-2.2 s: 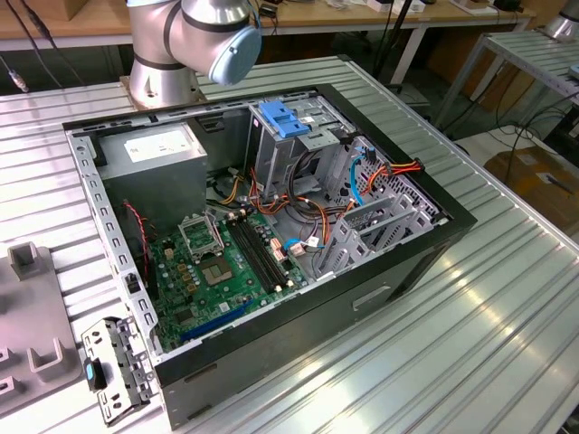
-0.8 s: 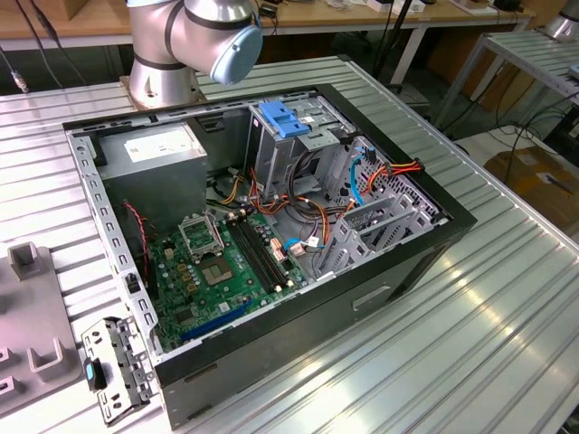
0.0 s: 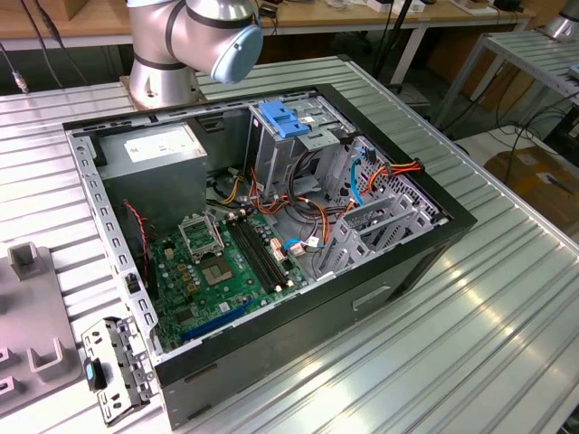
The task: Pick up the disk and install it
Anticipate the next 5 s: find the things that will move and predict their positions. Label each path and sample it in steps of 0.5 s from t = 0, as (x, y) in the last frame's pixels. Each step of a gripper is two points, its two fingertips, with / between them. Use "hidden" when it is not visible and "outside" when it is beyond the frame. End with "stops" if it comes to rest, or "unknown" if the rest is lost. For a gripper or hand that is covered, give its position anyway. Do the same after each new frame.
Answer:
hard disk in blue caddy: hidden hidden hidden (5, 104) (10, 89) (13, 83) stops

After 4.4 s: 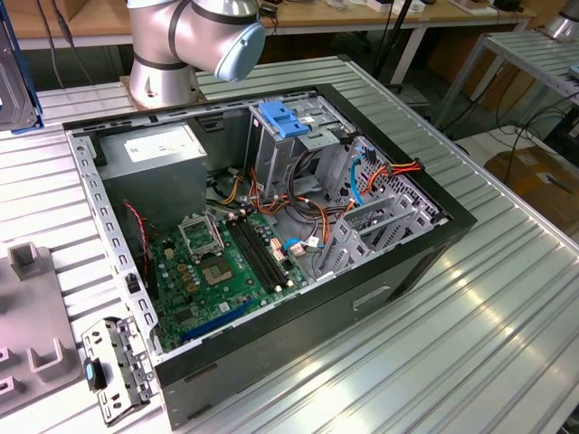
hard disk in blue caddy: (14, 81) (14, 81) (17, 77) (20, 71) (24, 69) (28, 67) (31, 65) (34, 64) (37, 63) (39, 62) (42, 62)

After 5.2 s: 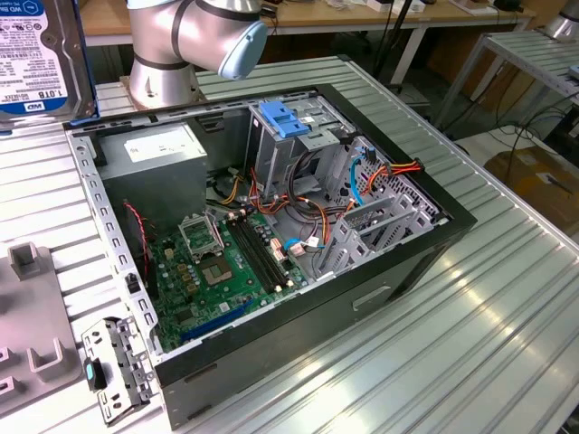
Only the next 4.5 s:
hard disk in blue caddy: (42, 61) (46, 61) (52, 60) (59, 59) (71, 58) (83, 57) (94, 56) (103, 55) stops
gripper: outside outside outside outside (9, 7)/(14, 23) (31, 6)/(37, 21) (48, 5)/(55, 20) (57, 5)/(64, 20) stops

